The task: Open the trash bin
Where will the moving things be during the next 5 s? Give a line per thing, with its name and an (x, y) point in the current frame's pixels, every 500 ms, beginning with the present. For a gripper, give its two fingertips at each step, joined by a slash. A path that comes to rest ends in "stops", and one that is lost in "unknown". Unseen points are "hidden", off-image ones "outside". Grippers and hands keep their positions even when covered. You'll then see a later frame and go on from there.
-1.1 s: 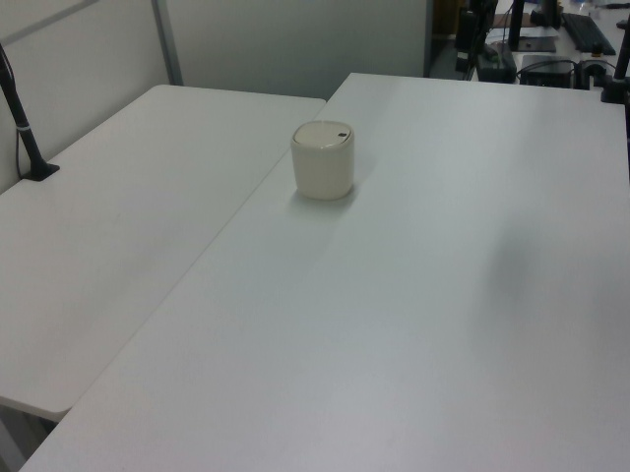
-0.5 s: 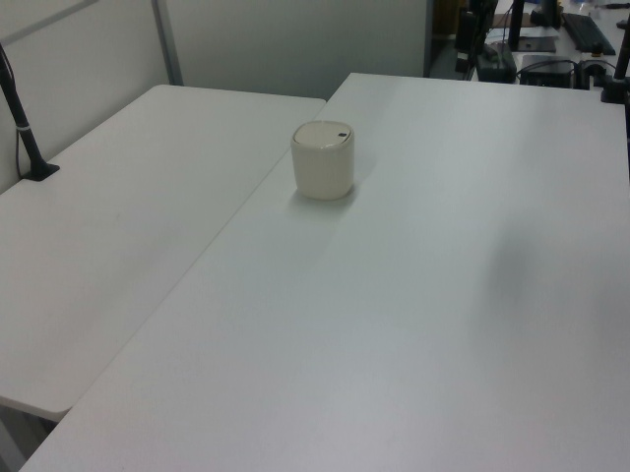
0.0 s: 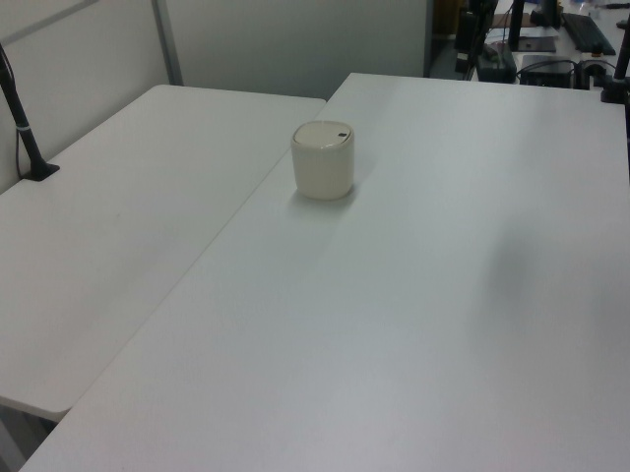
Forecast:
gripper: (475, 54)/(461, 72) (475, 55)/(462, 72) (472, 54)/(467, 73) (444, 60)/(440, 73) (378, 85)/(377, 86) (347, 104)/(346, 105) (328, 129)/(328, 129) (325, 134)/(325, 134) stops

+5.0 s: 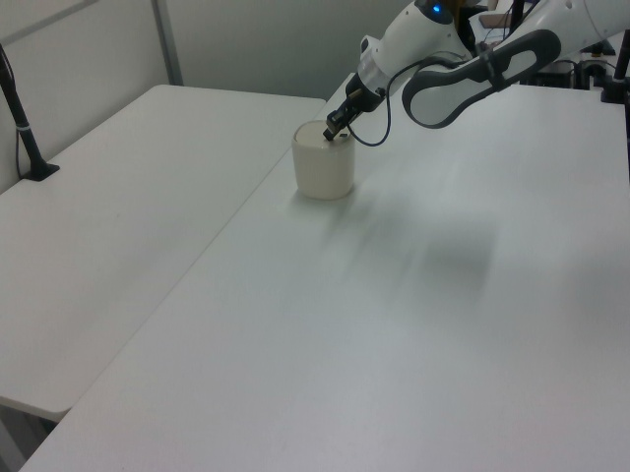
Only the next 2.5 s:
gripper: (327, 137)/(327, 137) (331, 132)/(331, 132) (366, 86)/(365, 87) (426, 73)/(414, 76) (467, 58)/(440, 69) (464, 63)/(446, 78)

